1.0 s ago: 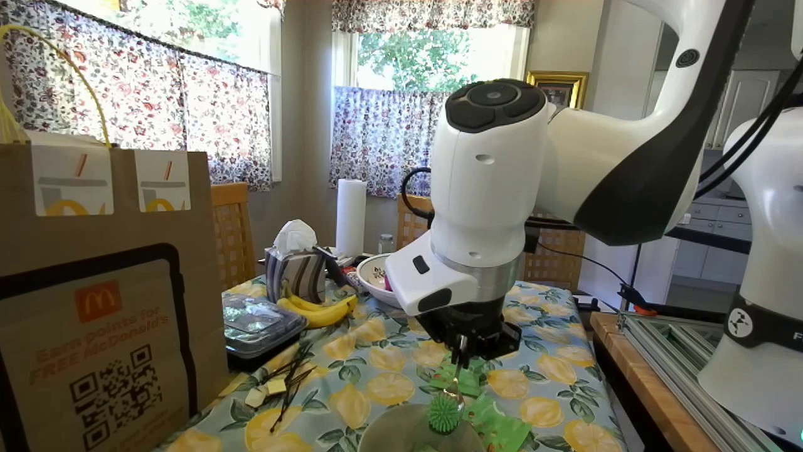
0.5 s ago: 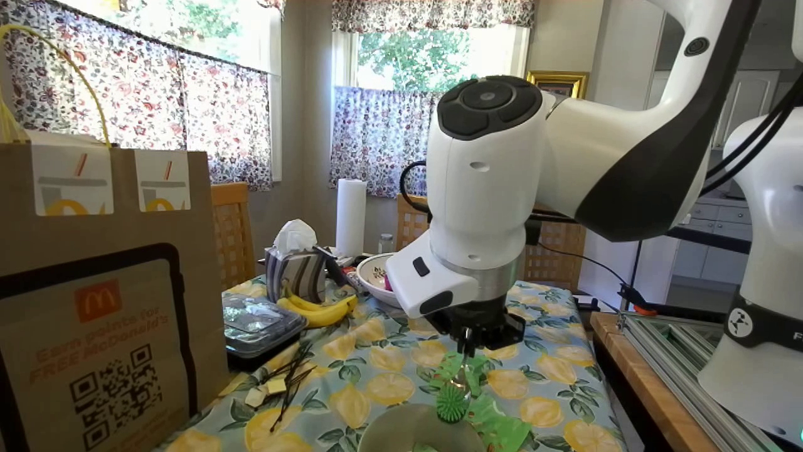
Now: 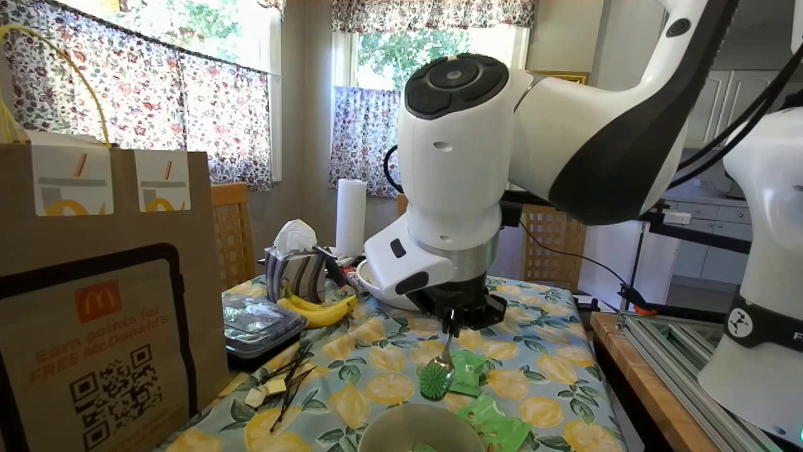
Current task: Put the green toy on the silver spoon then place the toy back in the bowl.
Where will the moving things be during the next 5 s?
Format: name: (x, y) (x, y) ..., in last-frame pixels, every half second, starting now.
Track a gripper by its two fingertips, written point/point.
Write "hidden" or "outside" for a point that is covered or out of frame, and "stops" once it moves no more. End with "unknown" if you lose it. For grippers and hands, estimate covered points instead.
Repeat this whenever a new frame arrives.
silver spoon: (447, 348) (437, 353) (419, 347) (405, 351) (396, 364) (393, 376) (394, 387) (395, 391) stops
gripper: (445, 327)/(453, 329) (435, 324)/(443, 326) (424, 327)/(431, 330) (405, 337)/(410, 341) (398, 356)/(402, 361) (397, 370)/(400, 375) (400, 383)/(404, 388) (398, 384)/(405, 395) (395, 365)/(411, 397) (409, 336)/(421, 373) (407, 324)/(413, 362)

